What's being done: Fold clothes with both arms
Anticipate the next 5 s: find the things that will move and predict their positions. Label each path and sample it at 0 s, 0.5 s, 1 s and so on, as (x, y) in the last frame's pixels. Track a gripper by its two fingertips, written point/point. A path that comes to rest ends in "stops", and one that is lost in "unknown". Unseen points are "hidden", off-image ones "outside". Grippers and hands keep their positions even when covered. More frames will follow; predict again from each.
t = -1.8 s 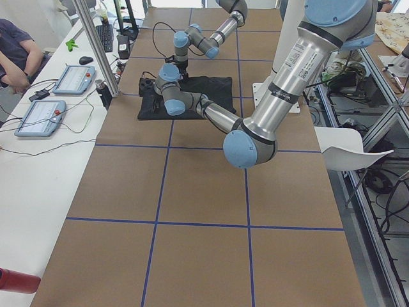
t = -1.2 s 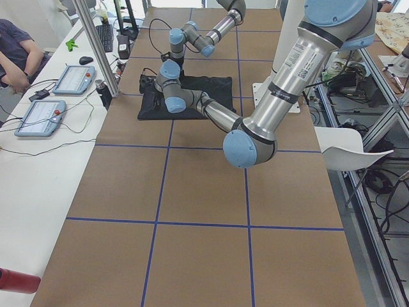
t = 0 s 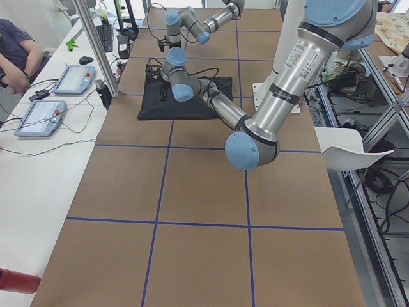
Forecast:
robot's left gripper: (161, 100)/(162, 85) (186, 102)/(185, 87) (214, 108)/(211, 93) (232, 114)/(228, 100) (236, 115)/(232, 101) (234, 117)/(230, 104) (234, 115)/(231, 105) (233, 114)/(231, 107) (231, 108)/(231, 107) (231, 102)/(231, 102) (232, 100)/(232, 100)
robot's right gripper: (180, 68)/(177, 61) (188, 61)/(187, 55) (197, 53)/(197, 49) (202, 52)/(202, 49) (203, 52)/(203, 49) (203, 52)/(203, 49) (203, 52)/(203, 49) (203, 52)/(203, 49) (204, 54)/(204, 50) (211, 62)/(212, 58) (221, 75)/(221, 69)

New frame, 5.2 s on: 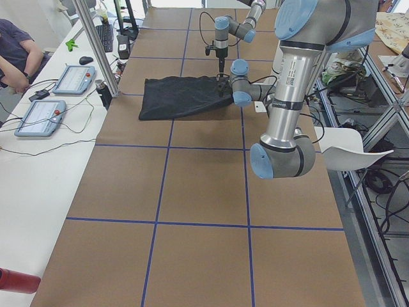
robot's right gripper: (223, 76)/(223, 70) (225, 77)/(225, 71) (228, 79)/(229, 73) (230, 81)/(230, 74) (229, 81)/(229, 75) (229, 81)/(229, 75) (229, 81)/(229, 77) (229, 80)/(229, 80) (228, 79)/(228, 79) (234, 76)/(234, 75) (241, 70)/(241, 70)

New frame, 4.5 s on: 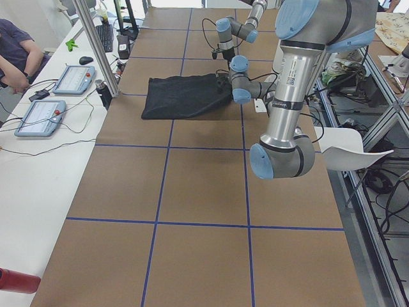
black shirt: (187, 96) (190, 94) (192, 92) (185, 91) (180, 90) (176, 90) (174, 90) (172, 92) stops
robot's left gripper: (232, 96)/(232, 96) (236, 97)/(235, 97) (239, 89)/(239, 88) (221, 82)/(221, 81) (192, 78)/(192, 77) (169, 82)/(169, 82) (158, 91)/(157, 91) (156, 95)/(156, 95) (153, 92)/(152, 92) (149, 94)/(148, 90) (147, 98)/(144, 84)
robot's right gripper: (234, 75)/(234, 75) (241, 70)/(241, 69) (236, 63)/(236, 63) (222, 54)/(222, 54) (204, 51)/(204, 51) (181, 52)/(181, 52) (171, 56)/(171, 56) (168, 60)/(168, 60) (168, 61)/(168, 61) (165, 60)/(167, 59) (163, 59)/(169, 55)

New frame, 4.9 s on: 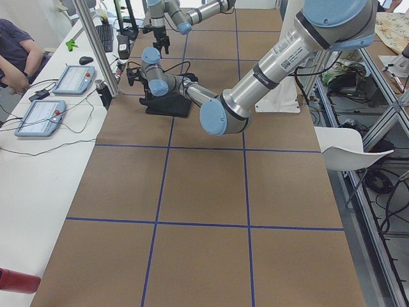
robot's left gripper: (147, 98)/(144, 84) (148, 99)/(145, 84) (157, 105)/(155, 90) (163, 124)/(165, 109) (161, 142)/(166, 126) (156, 163)/(163, 147) (155, 190)/(165, 173) (160, 204)/(170, 186) (166, 215)/(177, 196) (176, 223)/(186, 203) (184, 225)/(193, 204)
robot's right gripper: (162, 59)/(168, 55) (168, 67)/(174, 61) (163, 57)/(168, 52) (170, 39)/(172, 34) (180, 30)/(180, 24) (184, 21)/(184, 15) (189, 18)/(189, 12) (197, 11)/(196, 5) (199, 9)/(198, 4) stops

